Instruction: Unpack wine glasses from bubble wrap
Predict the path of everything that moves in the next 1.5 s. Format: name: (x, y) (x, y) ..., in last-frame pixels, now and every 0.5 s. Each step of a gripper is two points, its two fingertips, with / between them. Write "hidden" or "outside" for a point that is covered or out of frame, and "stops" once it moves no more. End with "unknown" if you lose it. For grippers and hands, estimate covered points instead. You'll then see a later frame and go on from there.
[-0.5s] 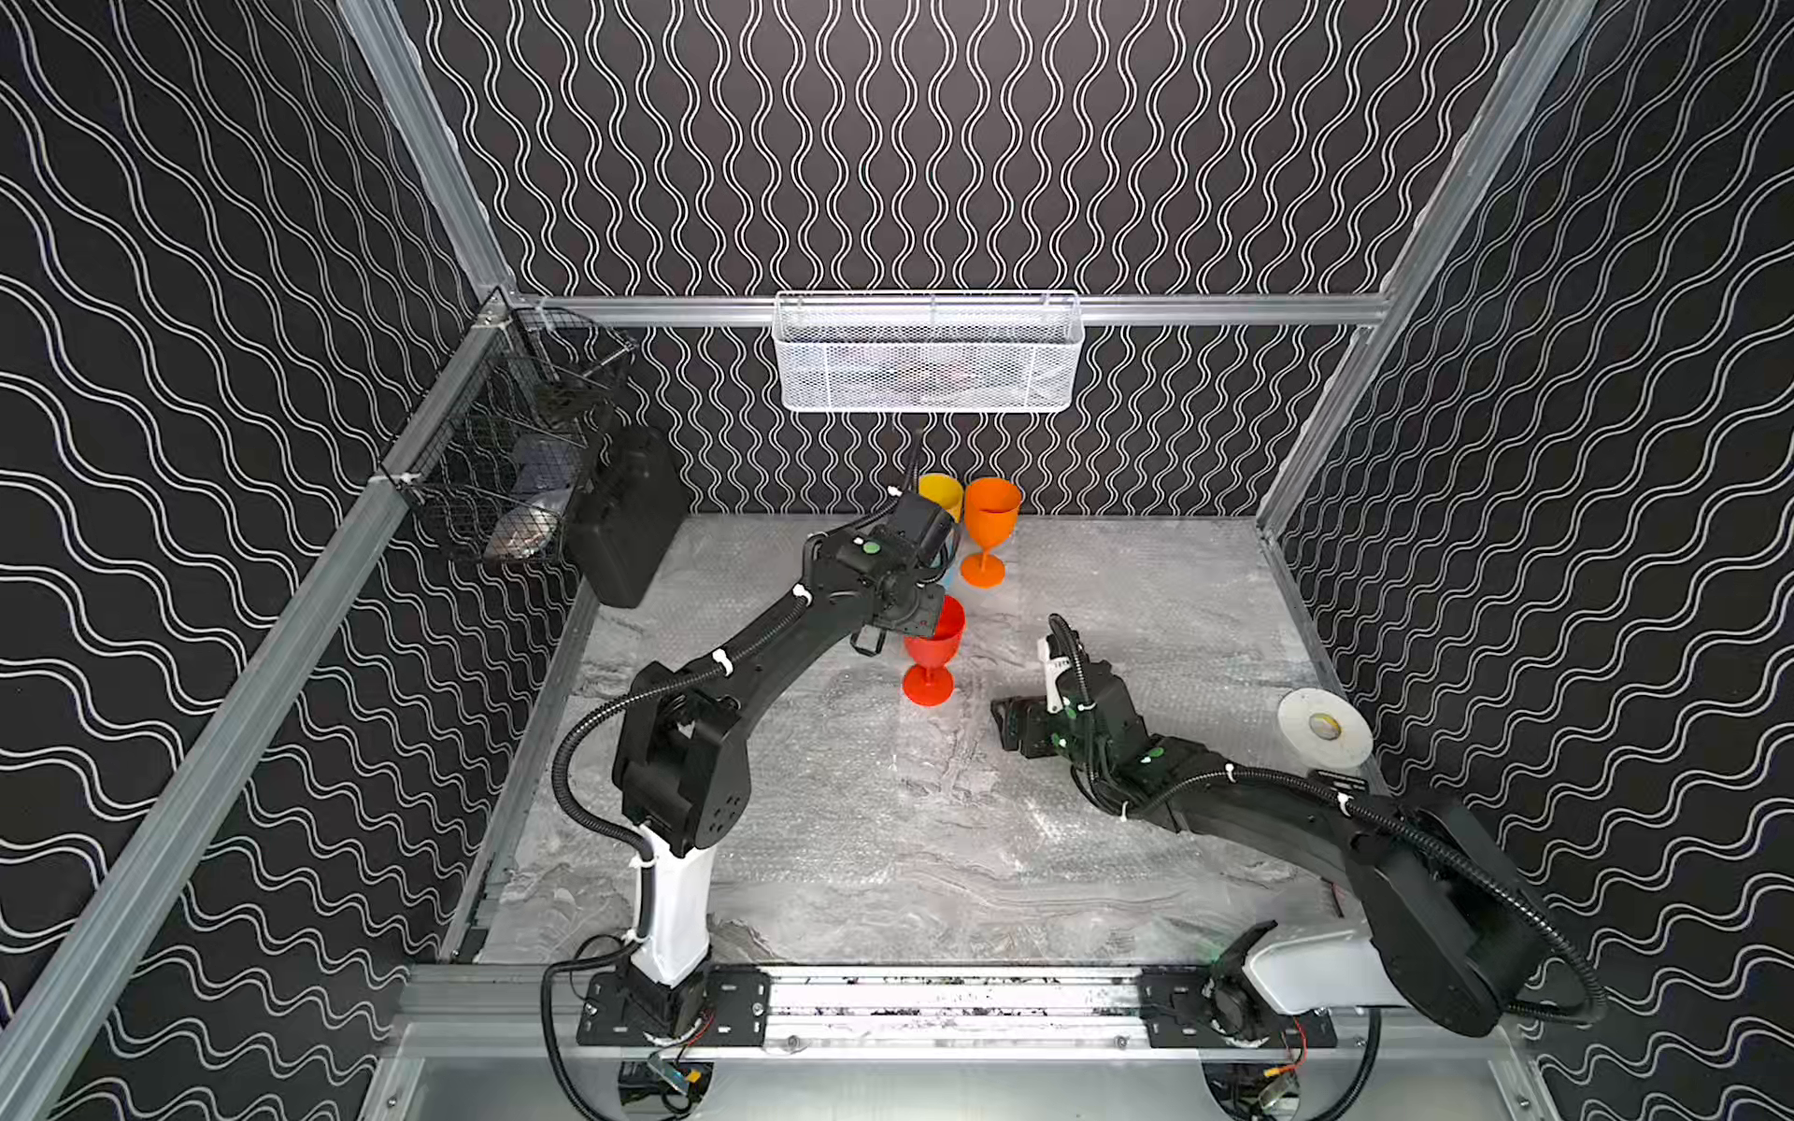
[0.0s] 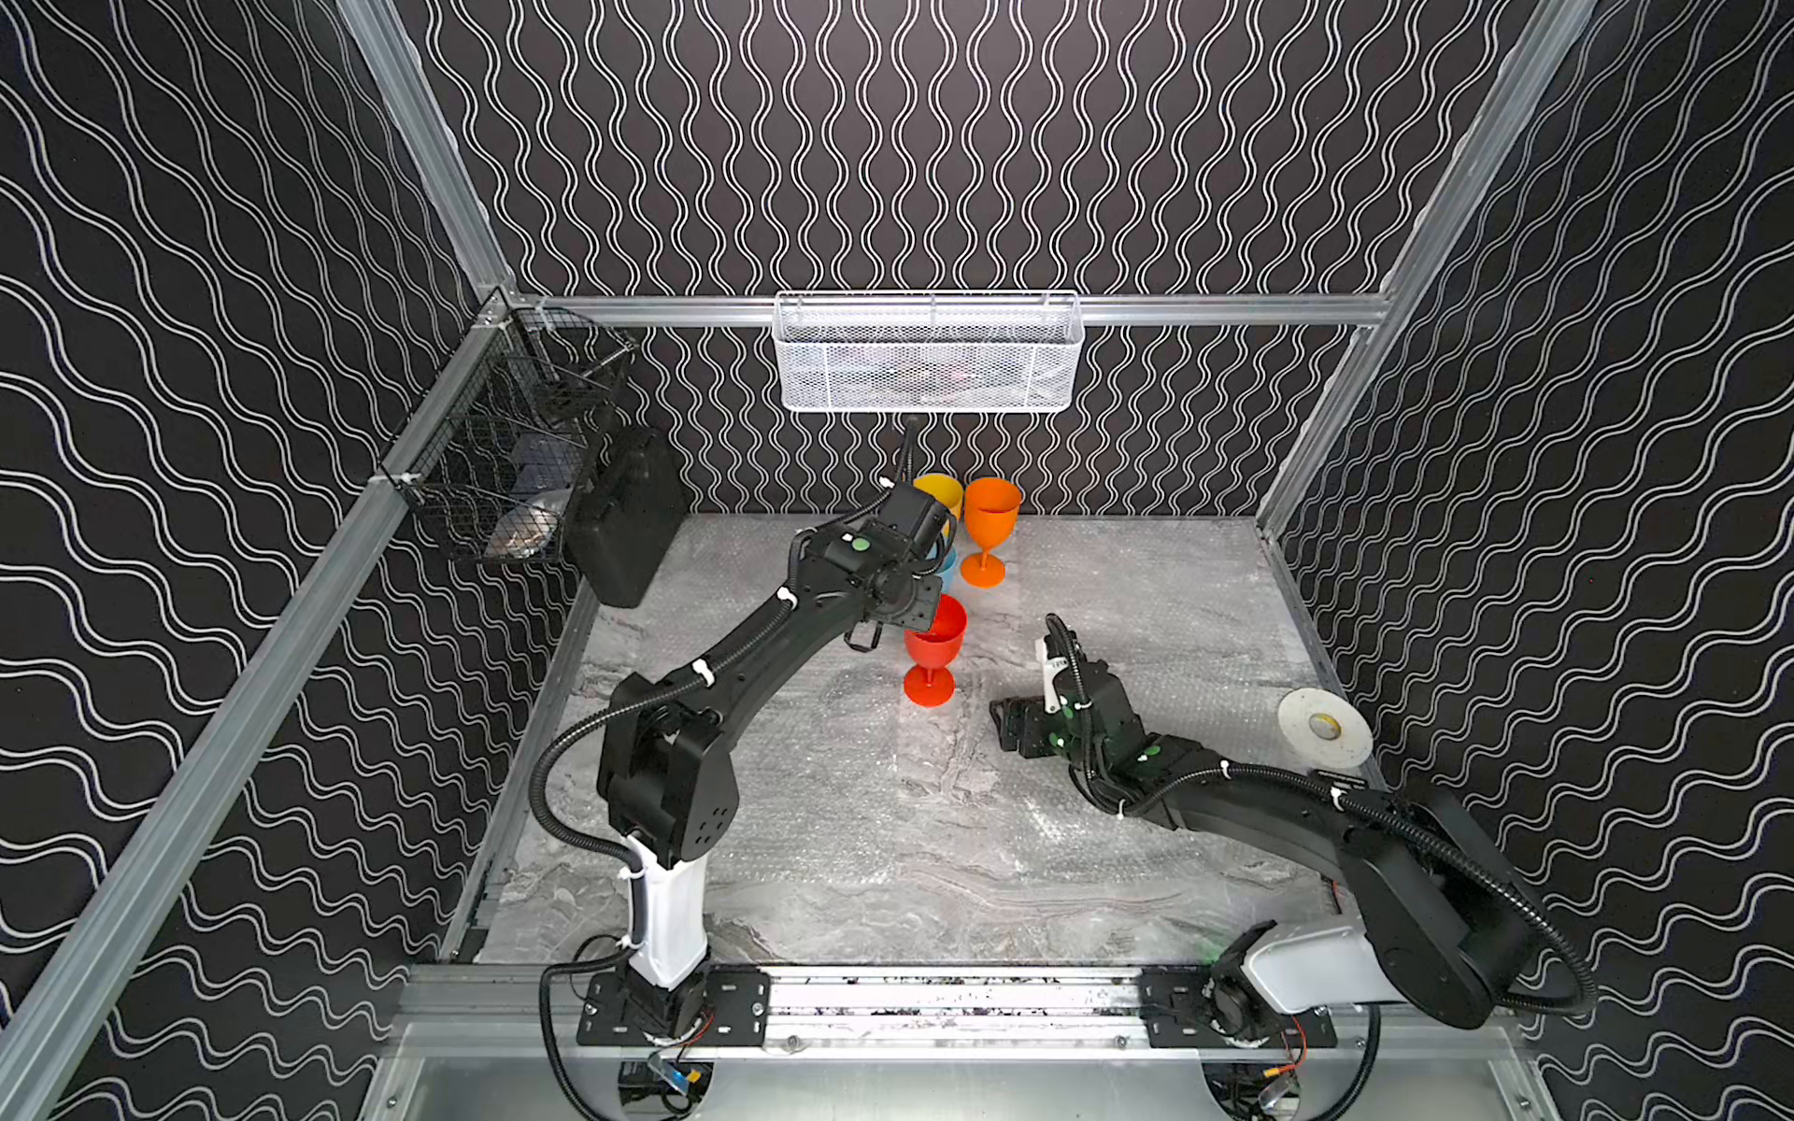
robot's left gripper: (892, 601)/(920, 608) (841, 614)/(879, 621) (745, 680)/(789, 677) (653, 712)/(723, 689)
robot's right gripper: (994, 706)/(1046, 702) (1002, 702)/(1054, 700) (1079, 634)/(1146, 650) (1223, 637)/(1291, 680)

